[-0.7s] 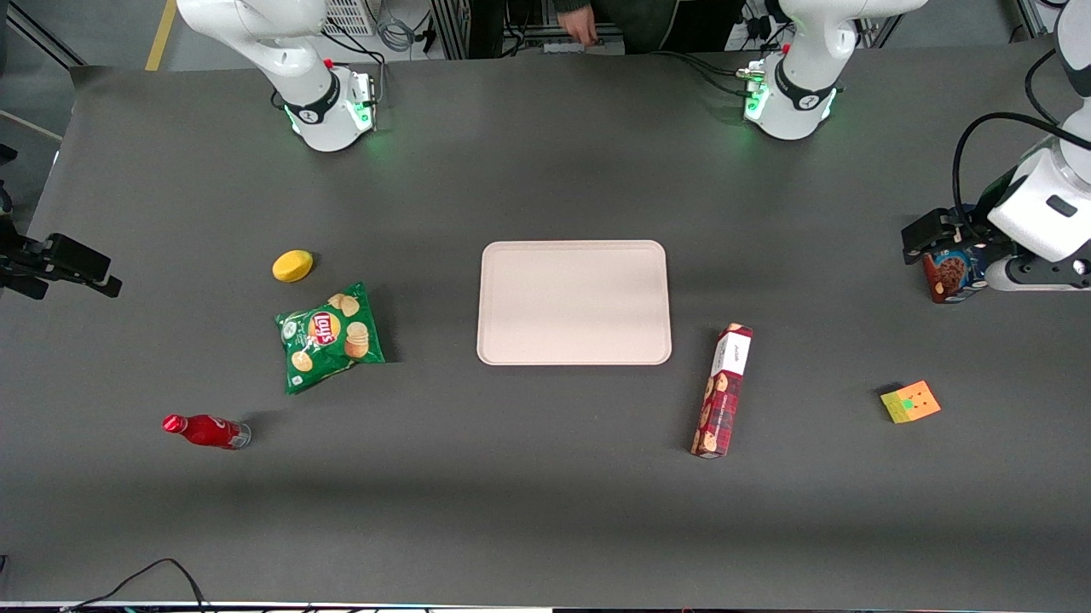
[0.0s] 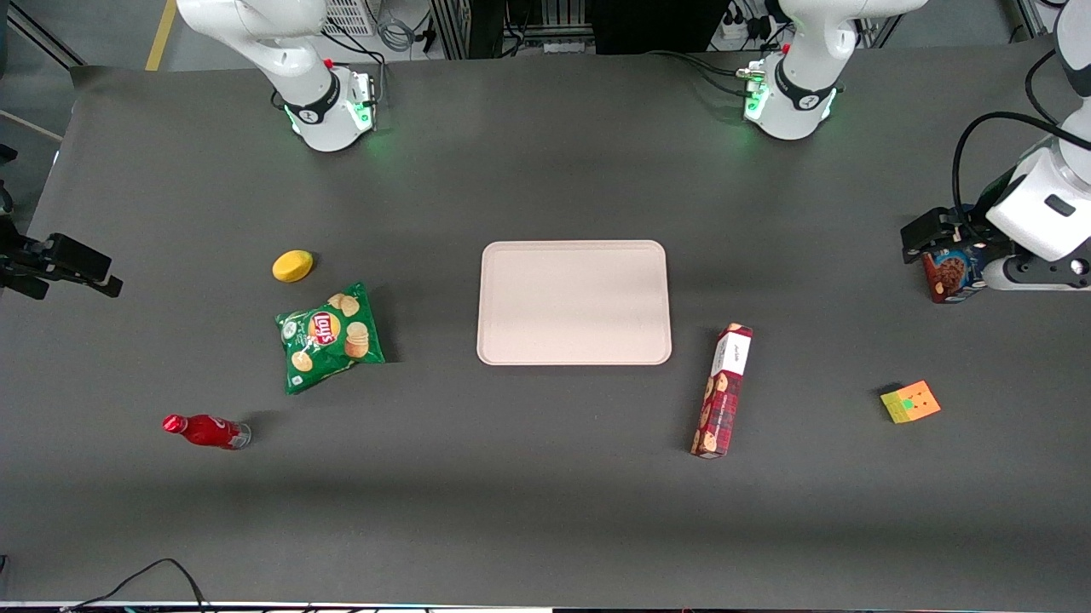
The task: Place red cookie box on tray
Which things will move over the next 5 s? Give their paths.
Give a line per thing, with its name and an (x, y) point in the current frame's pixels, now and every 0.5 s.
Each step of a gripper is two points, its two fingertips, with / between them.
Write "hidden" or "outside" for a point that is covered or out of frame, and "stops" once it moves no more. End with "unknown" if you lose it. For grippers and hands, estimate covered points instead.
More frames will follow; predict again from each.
red cookie box: (723, 390) (723, 390) (723, 390) (723, 390) (723, 390) (723, 390) (723, 390) (722, 390) (727, 392) (760, 389) (742, 325)
gripper: (907, 257)/(980, 257) (865, 251)/(936, 258) (831, 269)/(899, 281) (758, 303)/(818, 324) (729, 354)/(780, 374) (717, 367)/(765, 386) (700, 377)/(746, 396) (703, 381)/(742, 399) (718, 393)/(730, 398) (755, 386)/(768, 391) (740, 322)/(755, 325)

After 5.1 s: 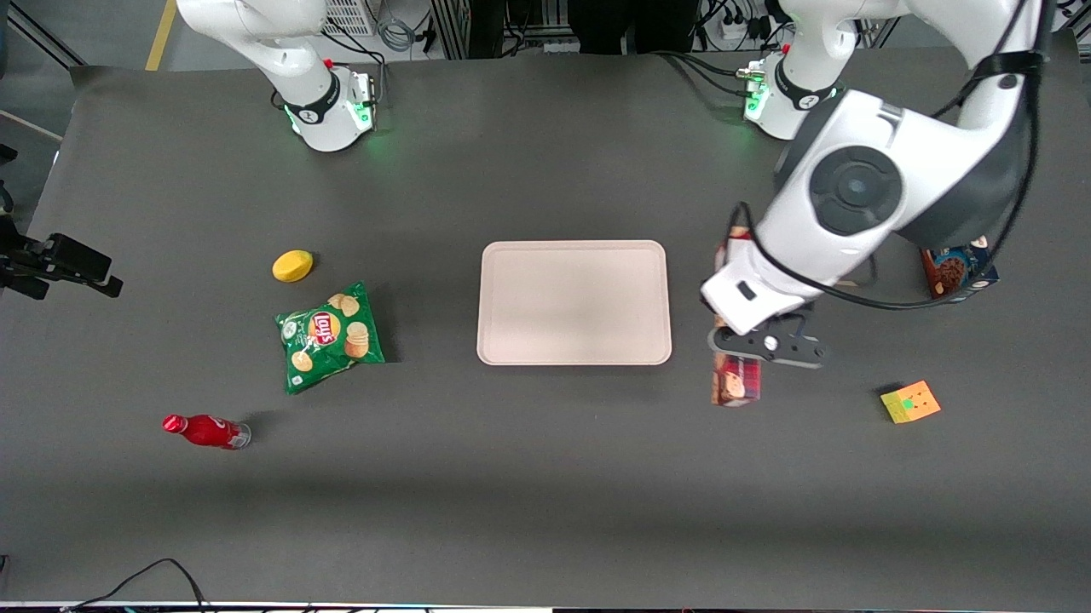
red cookie box: (738, 317) (679, 297) (632, 282) (632, 287) (633, 291) stops
gripper: (730, 317)/(745, 319) (654, 281)/(667, 280) (623, 278)/(635, 279) (620, 278)/(632, 279) (626, 288)/(637, 289) (632, 293)/(643, 293) (623, 291)/(654, 294) (616, 295)/(661, 298) (631, 256)/(690, 251) (755, 239)/(827, 243) (817, 256)/(885, 256)

